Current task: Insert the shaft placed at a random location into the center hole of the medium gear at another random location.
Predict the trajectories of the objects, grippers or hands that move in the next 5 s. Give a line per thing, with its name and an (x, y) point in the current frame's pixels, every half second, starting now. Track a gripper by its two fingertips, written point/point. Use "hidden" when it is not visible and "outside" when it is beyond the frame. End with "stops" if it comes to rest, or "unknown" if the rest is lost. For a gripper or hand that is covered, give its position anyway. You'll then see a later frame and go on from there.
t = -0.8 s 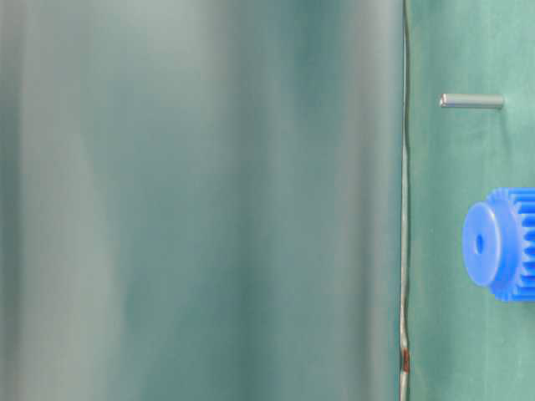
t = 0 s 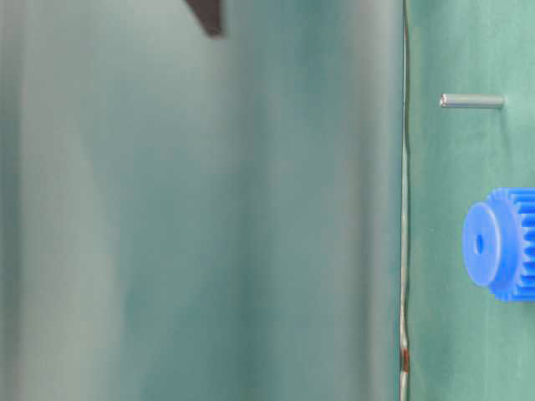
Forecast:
silver metal shaft: (472, 101) (472, 101) (472, 101) (472, 101) (439, 113) (406, 124) (389, 171) (406, 245) (455, 242) (475, 242) (495, 242)
black robot gripper: (217, 34)/(213, 28) (374, 97)/(363, 87) (427, 108)/(418, 100) (452, 106)/(447, 100) (418, 117)/(414, 112) (384, 128)/(380, 123) (364, 174)/(362, 169) (378, 249)/(375, 242) (429, 248)/(426, 241) (450, 248)/(446, 241) (471, 247)/(467, 241)

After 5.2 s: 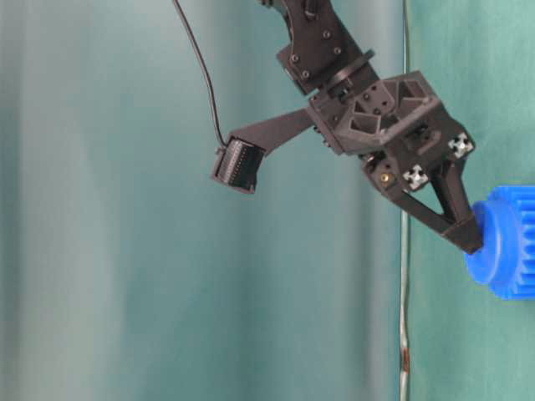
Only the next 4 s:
black robot gripper: (476, 250)/(471, 242) (476, 254)/(471, 245) (479, 256)/(469, 245) (479, 265)/(449, 240) (400, 258)/(375, 234) (312, 245)/(300, 223) (289, 203)/(280, 186) (267, 129)/(259, 120) (250, 93)/(243, 88)

